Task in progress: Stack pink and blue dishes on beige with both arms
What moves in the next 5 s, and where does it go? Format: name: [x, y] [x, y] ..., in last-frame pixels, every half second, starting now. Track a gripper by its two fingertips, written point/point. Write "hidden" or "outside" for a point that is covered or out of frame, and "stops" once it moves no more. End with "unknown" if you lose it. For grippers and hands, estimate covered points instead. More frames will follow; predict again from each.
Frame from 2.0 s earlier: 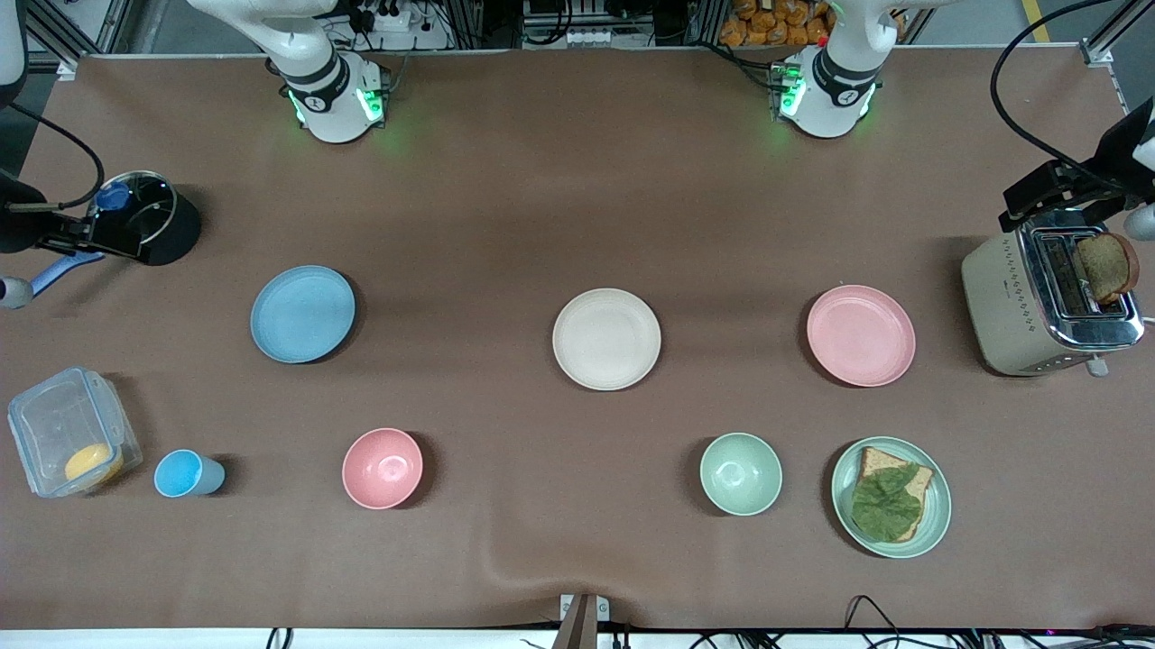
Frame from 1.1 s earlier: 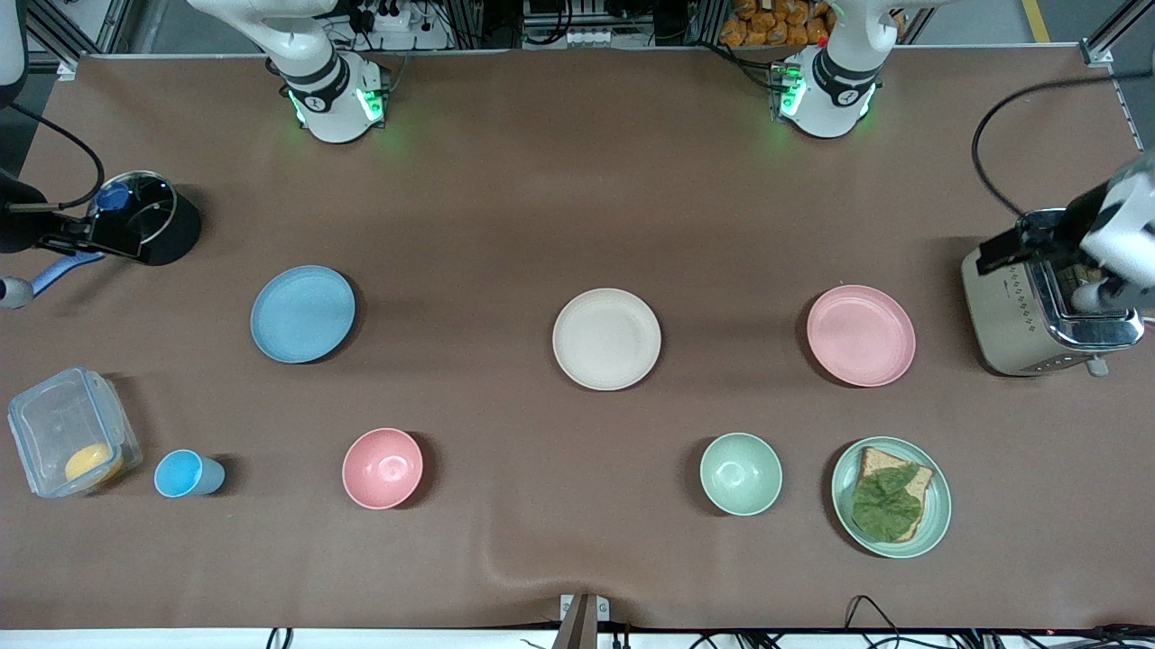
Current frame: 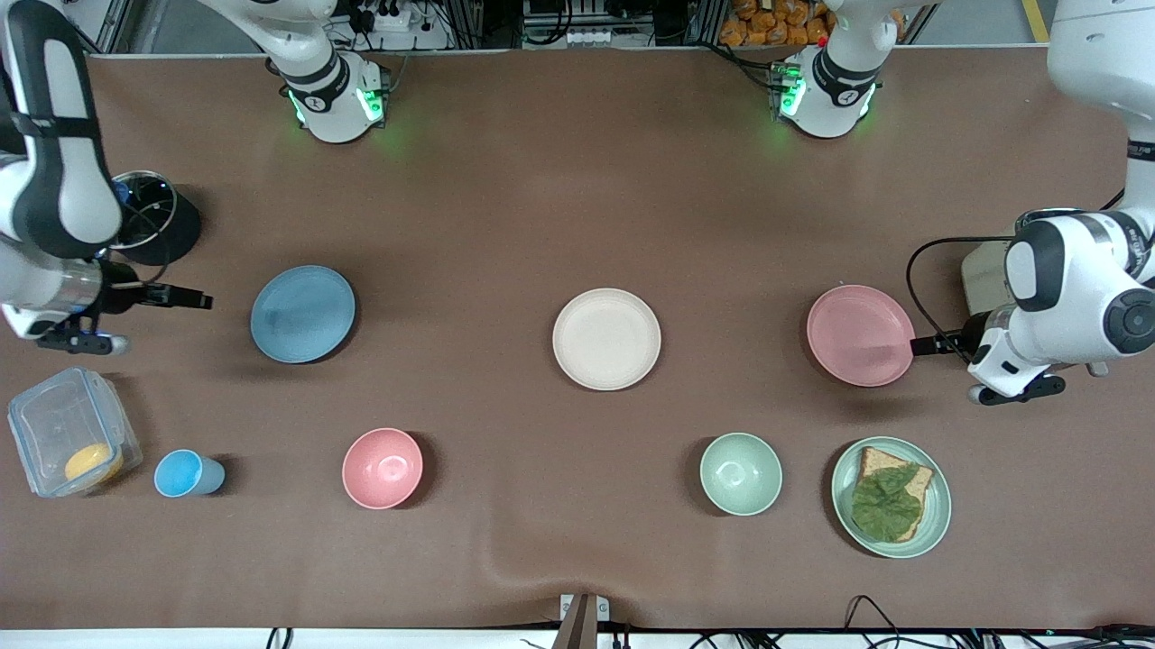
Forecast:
pink plate: [861, 335] [861, 335] [861, 335] [857, 335] [835, 345] [786, 366] [710, 358] [652, 343] [625, 339] [615, 339] [610, 339]
blue plate: [303, 314] [303, 314] [303, 314] [309, 314] [313, 314] [302, 314] [295, 315] [308, 313] [329, 311] [354, 309] [400, 308]
robot's left gripper: [914, 348]/[962, 339] [890, 349]/[935, 340] [885, 348]/[925, 338] [887, 345]/[917, 337] [894, 345]/[898, 344] [868, 364]/[871, 363] [750, 343]/[753, 342] [702, 333]/[704, 333] [673, 331]/[676, 331] [660, 330]/[663, 330] [657, 330]/[659, 330]
robot's right gripper: [166, 299]/[210, 303] [224, 307]/[262, 306] [242, 312]/[278, 307] [260, 316]/[284, 312] [271, 316]/[272, 316] [258, 318]/[260, 317] [247, 320]/[248, 320] [255, 317]/[257, 317] [281, 318]/[283, 318] [300, 315]/[301, 314] [349, 311]/[350, 311]

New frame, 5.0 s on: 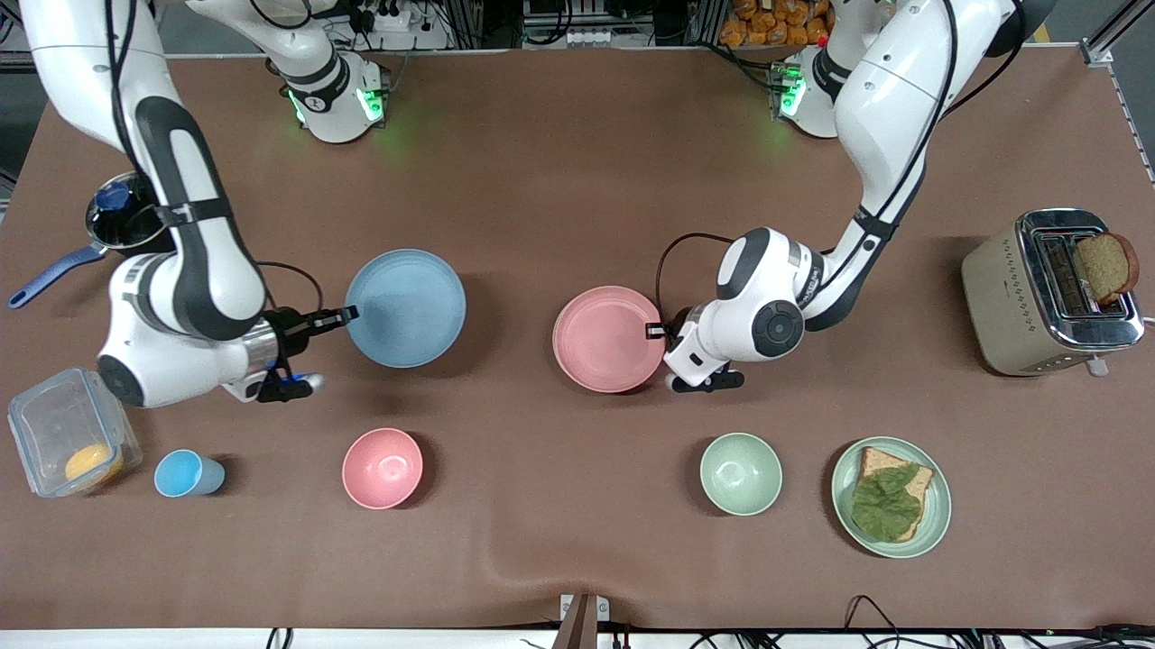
blue plate: [404, 308] [437, 305] [460, 308] [501, 314] [561, 322] [590, 327] [604, 330] stops
robot's left gripper: [657, 330]/[659, 330] [654, 328]/[657, 328] [653, 328]/[658, 328] [643, 337]/[679, 335] [783, 326]/[841, 321] [938, 298]/[1008, 279] [961, 273]/[1034, 254] [961, 259]/[1034, 240] [1000, 241]/[1077, 225] [991, 232]/[1068, 219] [998, 227]/[1076, 216]
robot's right gripper: [354, 311]/[356, 310] [386, 306]/[387, 306] [408, 309]/[409, 308] [446, 310]/[448, 310] [511, 313]/[513, 313] [544, 313]/[545, 313] [555, 319]/[556, 319] [555, 317]/[570, 318] [501, 325]/[542, 330] [312, 354]/[357, 358] [194, 341]/[250, 344]

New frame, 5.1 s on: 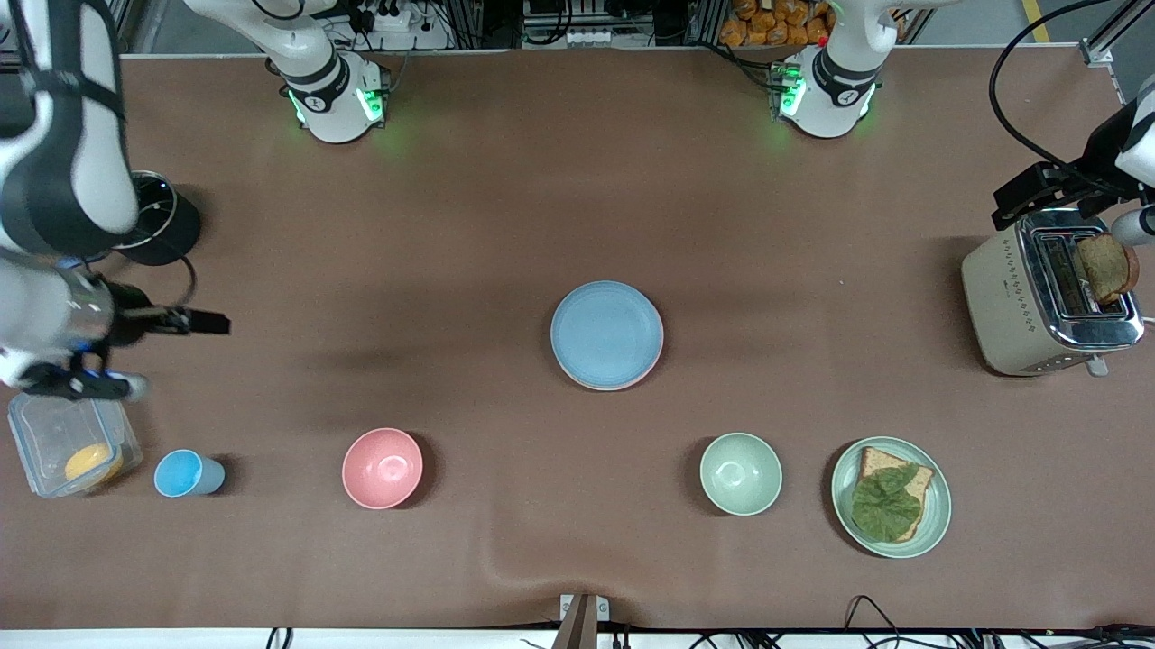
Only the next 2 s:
robot's right gripper: [166, 323]/[225, 326] [87, 241]/[153, 245] [80, 250]/[148, 255] stops

